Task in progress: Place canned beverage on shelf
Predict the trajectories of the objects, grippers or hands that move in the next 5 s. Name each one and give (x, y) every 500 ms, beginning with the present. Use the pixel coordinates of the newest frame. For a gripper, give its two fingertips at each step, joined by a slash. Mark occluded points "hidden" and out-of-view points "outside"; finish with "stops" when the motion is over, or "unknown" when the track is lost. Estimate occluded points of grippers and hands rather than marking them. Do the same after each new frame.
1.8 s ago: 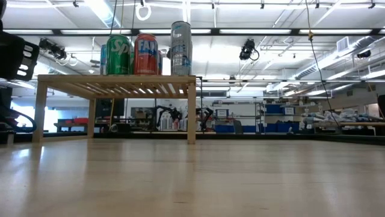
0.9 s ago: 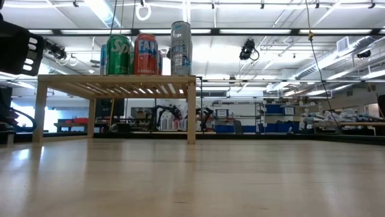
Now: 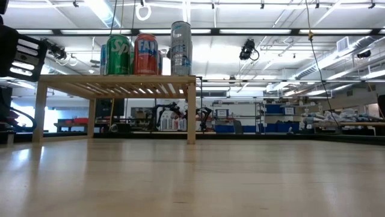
blue and silver Red Bull can: hidden hidden (9, 75) (44, 78) (58, 35) (67, 16) (62, 19) (70, 28) (74, 32) (75, 31) (77, 27)
robot's left gripper: outside outside (42, 44)/outside (77, 66)/(40, 45) (95, 9)/outside outside (78, 5)/outside (84, 17)/(80, 6) (82, 21)/(85, 14) (82, 20)/(85, 14) (84, 14)/(86, 6)

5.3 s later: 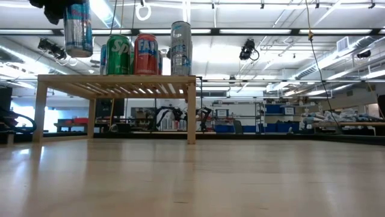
blue and silver Red Bull can: (78, 27) (90, 27) (95, 33) (90, 45) (85, 42) (85, 47) (87, 52) (88, 54) (89, 53) stops
robot's left gripper: (90, 14)/(87, 1) (104, 13)/outside (109, 21)/(104, 8) (104, 38)/(104, 29) (95, 36)/(98, 29) (94, 38)/(100, 33) (95, 47)/(103, 42) (96, 48)/(104, 43) (99, 45)/(106, 40) (97, 46)/(107, 40) (98, 32)/(108, 24)

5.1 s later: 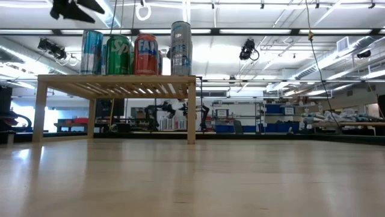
robot's left gripper: (97, 24)/(106, 15) (91, 6)/outside (88, 6)/outside (86, 9)/outside (90, 14)/(97, 9) (96, 32)/(106, 25) (94, 36)/(104, 31) (94, 43)/(104, 38) (92, 44)/(101, 40) (94, 43)/(100, 40) (101, 40)/(103, 36)

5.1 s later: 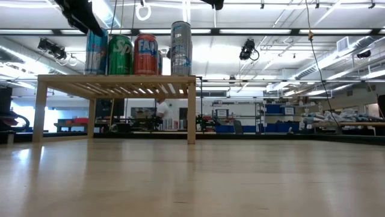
robot's left gripper: (101, 40)/(103, 36) (98, 43)/(98, 39) (100, 41)/(97, 38) (98, 42)/(97, 38) (102, 46)/(102, 42) (101, 46)/(101, 42) (101, 46)/(101, 41) (101, 44)/(101, 39) (101, 44)/(101, 39) (100, 42)/(101, 38) (98, 29)/(100, 24)

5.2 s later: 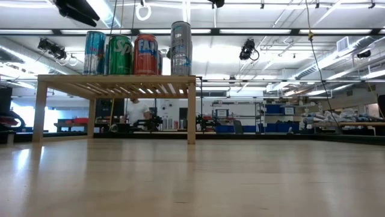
robot's left gripper: (97, 27)/(100, 21) (95, 36)/(103, 29) (95, 38)/(104, 30) (98, 43)/(108, 34) (95, 46)/(103, 38) (96, 45)/(102, 38) (97, 44)/(102, 39) (100, 42)/(102, 37) stops

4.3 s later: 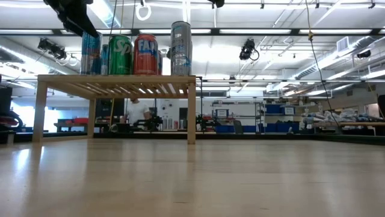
blue and silver Red Bull can: (91, 53) (92, 53) (92, 53) (92, 53) (92, 53) (92, 53) (92, 53) (92, 53) (92, 53) (97, 53) (102, 54)
robot's left gripper: (97, 43)/(98, 38) (98, 43)/(100, 37) (98, 43)/(100, 36) (102, 33)/(106, 26) (94, 6)/outside outside outside (70, 20)/(80, 6) (72, 37)/(85, 26) (82, 57)/(94, 48) (87, 56)/(98, 47)
robot's right gripper: outside outside outside outside outside outside outside outside outside (266, 20)/(260, 42) (283, 27)/(273, 47)

